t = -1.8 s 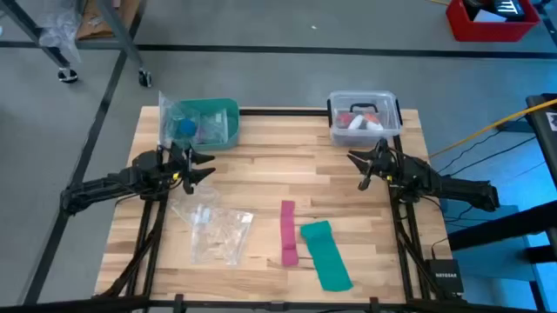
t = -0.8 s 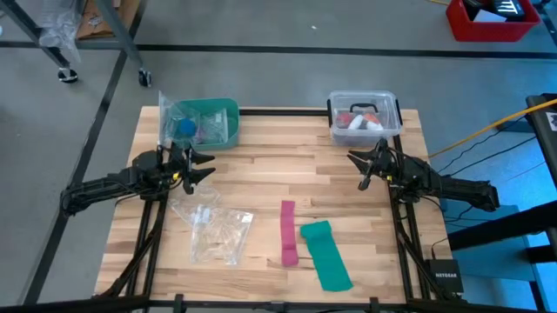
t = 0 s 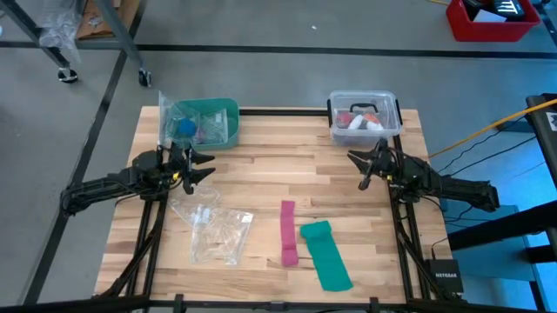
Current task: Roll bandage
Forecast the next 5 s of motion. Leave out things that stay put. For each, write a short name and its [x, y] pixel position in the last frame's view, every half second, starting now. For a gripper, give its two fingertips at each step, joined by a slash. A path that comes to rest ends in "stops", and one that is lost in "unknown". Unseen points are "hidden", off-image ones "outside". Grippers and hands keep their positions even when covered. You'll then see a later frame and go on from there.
robot's right gripper: [347, 156]/[348, 153] [343, 172]/[343, 165] [342, 196]/[340, 191] [340, 207]/[340, 205] [337, 216]/[338, 214] [332, 223]/[334, 221] [326, 232]/[328, 229] [320, 228]/[322, 225] [320, 227]/[321, 226] [319, 227]/[319, 227] [317, 226]/[318, 222]

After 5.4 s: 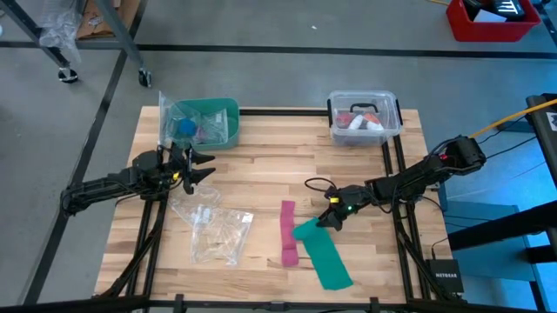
green elastic bandage: [324, 254] [322, 256] [321, 257] [315, 249] [309, 240] [298, 208] [291, 182] [284, 160] [280, 146] [279, 144] [278, 141]
robot's left gripper: [215, 159]/[216, 170] [215, 159]/[216, 170] [215, 159]/[216, 170] [215, 159]/[216, 170] [215, 159]/[216, 169] [213, 152]/[215, 159] [214, 153]/[214, 157] [224, 156]/[224, 163] [252, 158]/[256, 168] [260, 158]/[265, 168] [266, 158]/[271, 168]
robot's right gripper: [316, 225]/[318, 219] [311, 233]/[314, 228] [310, 234]/[311, 233] [309, 230]/[309, 230] [306, 216]/[306, 216] [305, 186]/[305, 186] [301, 151]/[301, 151] [296, 134]/[296, 134] [296, 134]/[296, 134] [296, 134]/[296, 134] [296, 128]/[296, 128]

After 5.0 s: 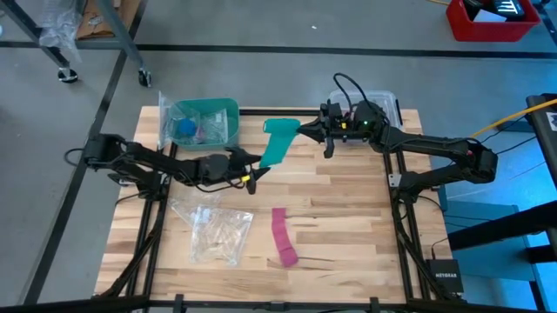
green elastic bandage: [278, 141] [277, 146] [275, 151] [275, 154] [274, 156] [274, 158] [275, 159] [275, 158] [276, 151] [280, 142] [283, 141]
robot's left gripper: [266, 158]/[271, 168] [267, 157]/[270, 163] [259, 149]/[259, 149] [251, 130]/[251, 130] [263, 131]/[263, 131] [271, 150]/[271, 150] [277, 166]/[277, 166] [279, 167]/[281, 177] [283, 187]/[284, 198] [280, 183]/[283, 193] [277, 166]/[282, 174]
robot's right gripper: [296, 128]/[296, 128] [297, 134]/[297, 134] [299, 148]/[299, 148] [303, 161]/[303, 161] [297, 171]/[297, 171] [291, 158]/[291, 158] [289, 150]/[289, 150] [288, 148]/[288, 148] [287, 144]/[287, 144] [290, 139]/[290, 139] [299, 134]/[299, 134]

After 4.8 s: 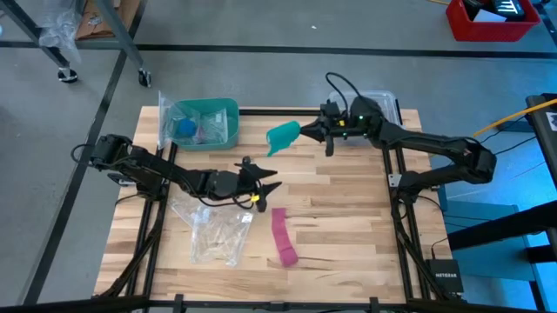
green elastic bandage: [282, 136] [285, 149] [285, 148] [285, 157] [284, 157] [284, 157] [282, 161] [280, 162] [278, 165] [282, 175] [294, 191]
robot's left gripper: [278, 172]/[282, 181] [278, 164]/[282, 172] [278, 160]/[281, 165] [275, 156]/[275, 156] [274, 145]/[274, 145] [275, 151]/[275, 152] [279, 158]/[279, 158] [278, 160]/[280, 165] [279, 158]/[281, 165] [279, 156]/[281, 163] [276, 166]/[278, 173]
robot's right gripper: [298, 131]/[298, 131] [300, 140]/[300, 140] [300, 140]/[300, 140] [300, 153]/[300, 153] [301, 164]/[301, 164] [300, 154]/[300, 154] [290, 154]/[290, 154] [288, 153]/[288, 153] [288, 153]/[288, 153] [291, 163]/[291, 163] [308, 188]/[308, 188]

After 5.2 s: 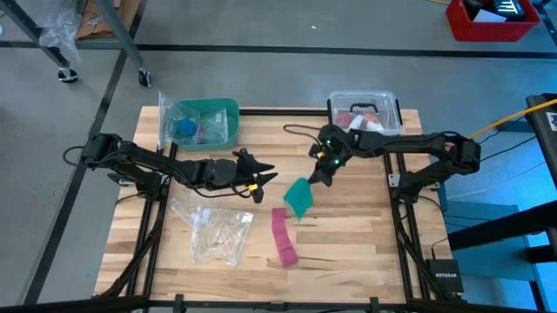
green elastic bandage: [299, 197] [292, 157] [296, 159] [296, 177] [298, 193] [301, 198] [305, 198] [309, 198] [315, 199] [322, 202] [317, 201]
robot's left gripper: [275, 167]/[278, 173] [275, 171]/[278, 177] [275, 173]/[277, 179] [275, 173]/[277, 179] [274, 174]/[276, 180] [272, 174]/[275, 182] [272, 174]/[276, 182] [263, 156]/[267, 165] [259, 156]/[262, 165] [275, 179]/[277, 187] [302, 189]/[303, 195]
robot's right gripper: [308, 183]/[308, 183] [305, 138]/[305, 138] [304, 152]/[304, 152] [309, 173]/[309, 173] [312, 191]/[312, 191] [312, 201]/[314, 195] [323, 210]/[325, 202] [322, 203]/[322, 194] [336, 208]/[337, 199] [333, 209]/[334, 200] [327, 208]/[327, 199]

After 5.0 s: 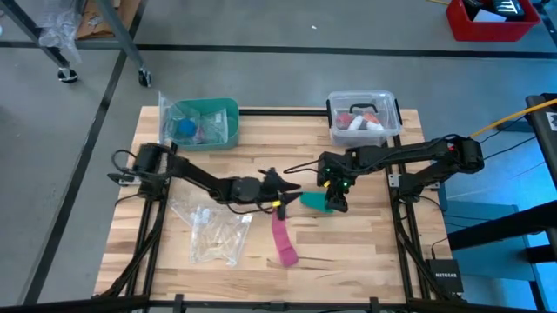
robot's left gripper: [302, 189]/[303, 195] [316, 195]/[317, 199] [312, 199]/[313, 201] [318, 205]/[319, 208] [321, 207]/[322, 215] [318, 199]/[320, 207] [310, 195]/[313, 202] [309, 195]/[311, 202] [308, 195]/[311, 202] [308, 195]/[311, 202] [312, 198]/[314, 206]
robot's right gripper: [327, 208]/[327, 199] [324, 208]/[324, 199] [321, 208]/[320, 199] [321, 207]/[320, 198] [320, 201]/[320, 191] [328, 204]/[328, 195] [328, 208]/[328, 199] [331, 207]/[329, 198] [340, 199]/[336, 189] [354, 181]/[348, 169] [363, 177]/[356, 163]

